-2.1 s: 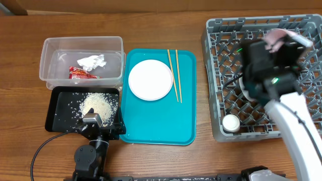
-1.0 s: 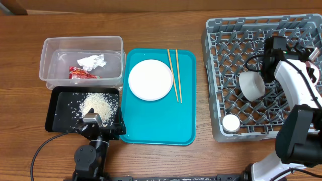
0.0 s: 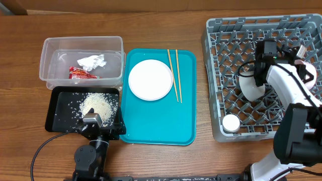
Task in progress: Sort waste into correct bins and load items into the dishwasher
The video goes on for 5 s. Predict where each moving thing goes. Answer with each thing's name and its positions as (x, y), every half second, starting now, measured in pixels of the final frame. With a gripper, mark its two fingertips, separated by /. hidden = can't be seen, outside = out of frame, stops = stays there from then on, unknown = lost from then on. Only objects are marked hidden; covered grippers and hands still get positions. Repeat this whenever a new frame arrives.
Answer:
pink bowl: (305, 75) (291, 78) (279, 80) stops
pale pink plate: (150, 80) (150, 80) (150, 80) (150, 80) (149, 82) (158, 81) (223, 30) (263, 23) (259, 37) (253, 44) (253, 44)
robot's right gripper: (313, 80)/(313, 80) (279, 75)/(291, 73) (214, 68)/(230, 65) (164, 83)/(174, 82) (162, 96)/(169, 98) (169, 93)/(169, 93) (241, 45)/(241, 45) (290, 40)/(290, 40) (263, 43)/(274, 44) (191, 59)/(208, 54) (166, 74)/(177, 71)

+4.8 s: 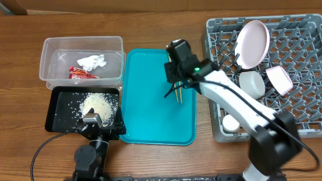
wooden chopstick: (173, 75) (173, 75) (172, 81) (171, 86) (175, 83) (185, 69) (194, 55) (220, 41) (227, 51) (223, 61) (223, 61)
wooden chopstick: (179, 76) (179, 76) (179, 76) (179, 76) (179, 77) (179, 80) (179, 82) (179, 83) (179, 83) (179, 83) (188, 70)
robot's right gripper: (169, 71)/(182, 68) (168, 77)/(177, 75) (172, 81)/(176, 80) (170, 84)/(170, 84) (166, 78)/(174, 76) (170, 94)/(173, 93) (176, 82)/(176, 82) (230, 46)/(230, 46) (230, 57)/(237, 55) (171, 77)/(182, 74) (180, 85)/(180, 85)

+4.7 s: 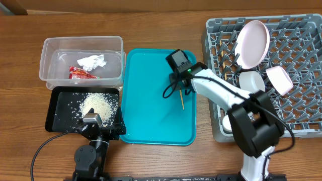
wooden chopstick: (179, 83) (194, 62) (215, 42) hidden hidden (224, 66) stops
robot's right gripper: (178, 82)/(187, 80) (181, 87)/(182, 87) (219, 42)/(219, 42) (228, 48)/(241, 46) (182, 71)/(213, 56) (182, 100)/(212, 81) (251, 75)/(290, 71) (227, 102)/(256, 95) (221, 105)/(247, 98) stops

